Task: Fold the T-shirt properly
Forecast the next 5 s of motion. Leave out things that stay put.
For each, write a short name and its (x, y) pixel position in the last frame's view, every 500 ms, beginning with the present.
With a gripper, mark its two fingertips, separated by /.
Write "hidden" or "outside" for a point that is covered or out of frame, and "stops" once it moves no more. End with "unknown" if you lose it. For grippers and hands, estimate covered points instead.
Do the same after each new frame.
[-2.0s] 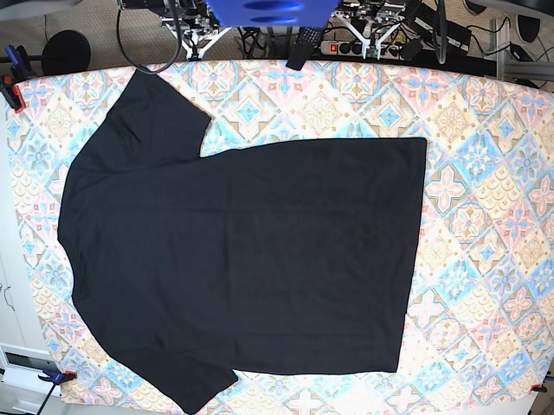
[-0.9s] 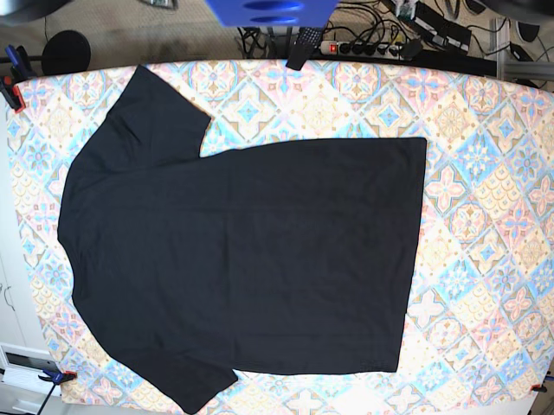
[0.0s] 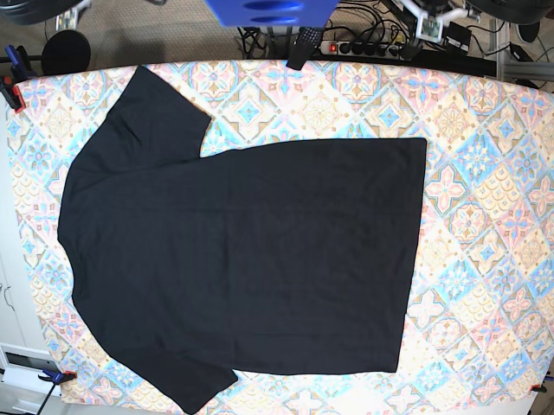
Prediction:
black T-shirt: (235, 251) (235, 251) (235, 251) (235, 251) (235, 250) (235, 249) (234, 249) (234, 249) (234, 248) (234, 248) (235, 237)
robot's left gripper: (415, 41)/(413, 41) (400, 105)/(387, 106) (409, 120)/(400, 127) (402, 146)/(394, 154) (393, 143)/(393, 143) (393, 141)/(393, 141) (393, 140)/(393, 140) (393, 140)/(393, 140) (393, 138)/(393, 139) (393, 138)/(393, 138) (401, 125)/(400, 126)
robot's right gripper: (75, 17)/(74, 17) (87, 64)/(86, 64) (117, 81)/(116, 81) (118, 84)/(117, 84) (123, 100)/(112, 95) (144, 92)/(123, 80) (152, 94)/(136, 79) (146, 91)/(131, 76) (152, 82)/(134, 69) (161, 85)/(146, 76) (157, 56)/(156, 56)

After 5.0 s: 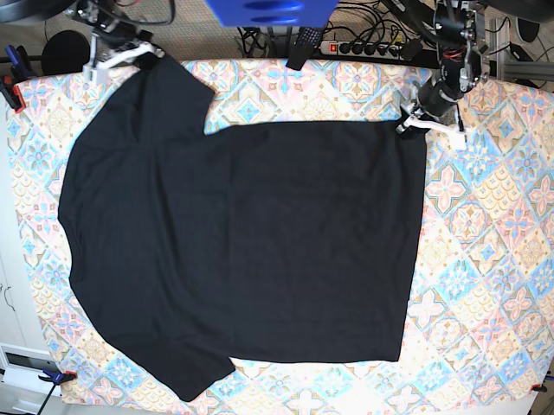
black T-shirt: (235, 237) (242, 207) (243, 198) (240, 212) (240, 234) stops
robot's left gripper: (401, 125)/(400, 126) (414, 86)/(413, 87) (419, 85)/(418, 85) (419, 156)/(419, 157) (423, 202)/(422, 202) (416, 211)/(416, 212) (416, 205)/(416, 205) (446, 175)/(432, 186) (432, 143)/(420, 158) (409, 164)/(401, 173) (402, 161)/(402, 161)
robot's right gripper: (157, 56)/(156, 56) (139, 20)/(138, 20) (125, 32)/(123, 32) (118, 112)/(117, 112) (110, 170)/(108, 171) (125, 204)/(124, 204) (126, 223)/(114, 223) (121, 165)/(107, 166) (124, 144)/(110, 146) (123, 132)/(110, 132) (133, 106)/(122, 104)

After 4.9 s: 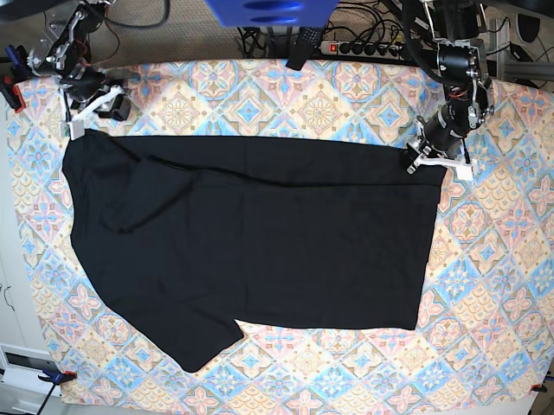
black T-shirt: (242, 233) (242, 233) (242, 234) (242, 234) (242, 233) (242, 233) (242, 233) (242, 233) (246, 228) (250, 222) (259, 213)
robot's left gripper: (403, 162)/(402, 163) (403, 161)/(402, 162) (403, 160)/(403, 161) (404, 158)/(404, 158) (404, 158)/(404, 158) (404, 156)/(404, 156) (404, 156)/(404, 156) (404, 156)/(404, 156) (404, 156)/(404, 156) (410, 143)/(410, 143) (421, 118)/(420, 119)
robot's right gripper: (130, 105)/(119, 104) (131, 134)/(122, 129) (116, 149)/(107, 144) (102, 146)/(91, 138) (102, 150)/(86, 138) (102, 147)/(87, 134) (95, 140)/(81, 126) (95, 150)/(81, 135) (93, 143)/(87, 137) (87, 119)/(86, 118) (75, 91)/(72, 88)

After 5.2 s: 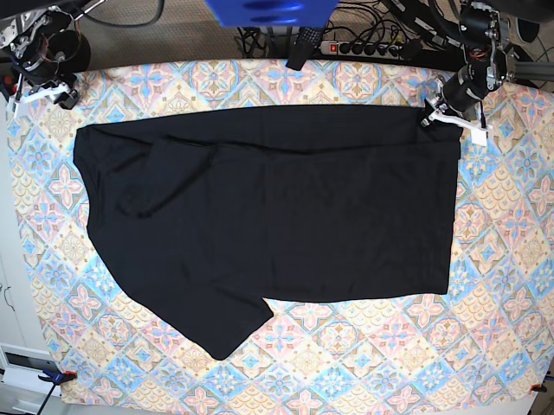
black T-shirt: (263, 209) (263, 209) (263, 209) (263, 208) (254, 198) (246, 184) (244, 173) (243, 169) stops
robot's left gripper: (421, 119)/(420, 119) (420, 119)/(419, 120) (420, 119)/(420, 120) (420, 119)/(420, 120) (418, 119)/(418, 120) (417, 96)/(417, 97) (417, 90)/(416, 91) (435, 76)/(422, 85) (455, 114)/(441, 121) (479, 175)/(465, 185) (459, 226)/(442, 233)
robot's right gripper: (79, 96)/(69, 89) (95, 115)/(86, 108) (105, 124)/(90, 115) (116, 133)/(107, 129) (92, 102)/(91, 101) (90, 87)/(89, 86) (81, 79)/(78, 77) (71, 83)/(62, 77) (45, 89)/(36, 83) (57, 128)/(44, 125) (83, 160)/(69, 159)

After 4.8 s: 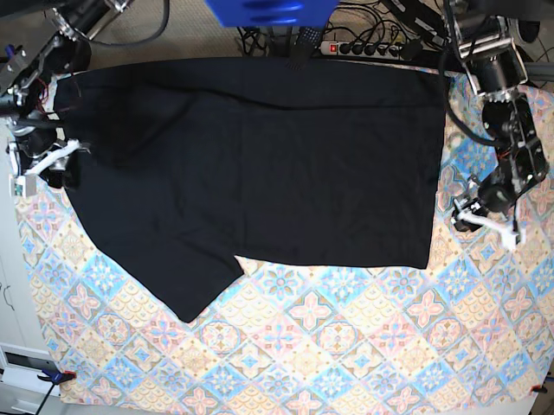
black T-shirt: (243, 169) (243, 169) (243, 168) (242, 167) (240, 162) (238, 159) (235, 157) stops
robot's left gripper: (470, 213)/(455, 221) (446, 229)/(430, 236) (407, 239)/(397, 242) (405, 221)/(403, 221) (420, 206)/(419, 206) (418, 189)/(417, 189) (432, 185)/(431, 185) stops
robot's right gripper: (79, 172)/(66, 171) (89, 164)/(75, 163) (89, 167)/(76, 166) (102, 201)/(87, 204) (101, 218)/(88, 218) (107, 233)/(84, 235) (123, 224)/(101, 224) (122, 228)/(101, 227) (113, 228)/(90, 226) (109, 217)/(91, 220) (97, 231)/(96, 231)

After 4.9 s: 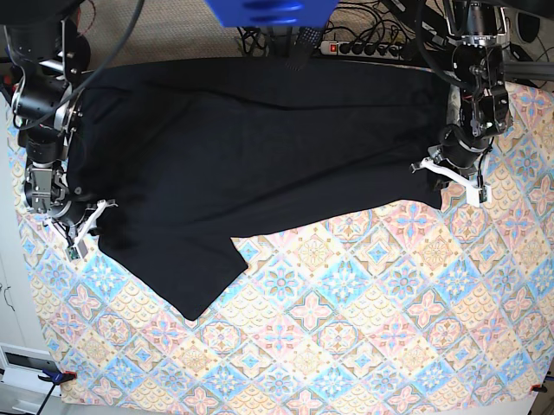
black T-shirt: (234, 156) (233, 150) (232, 144) (232, 137) (235, 133) (240, 141) (240, 141) (240, 141) (240, 141) (240, 141) (245, 153)
robot's left gripper: (431, 182)/(430, 182) (429, 184)/(428, 184) (441, 178)/(440, 178) (448, 150)/(447, 150) (447, 149)/(445, 149) (451, 154)/(450, 154) (451, 160)/(450, 160) stops
robot's right gripper: (101, 222)/(99, 222) (84, 217)/(83, 218) (58, 193)/(56, 193) (56, 183)/(55, 183) (58, 207)/(57, 207) (59, 222)/(58, 222) (117, 241)/(100, 245) (111, 217)/(91, 223) (117, 218)/(98, 226) (119, 220)/(107, 225) (113, 235)/(112, 236)

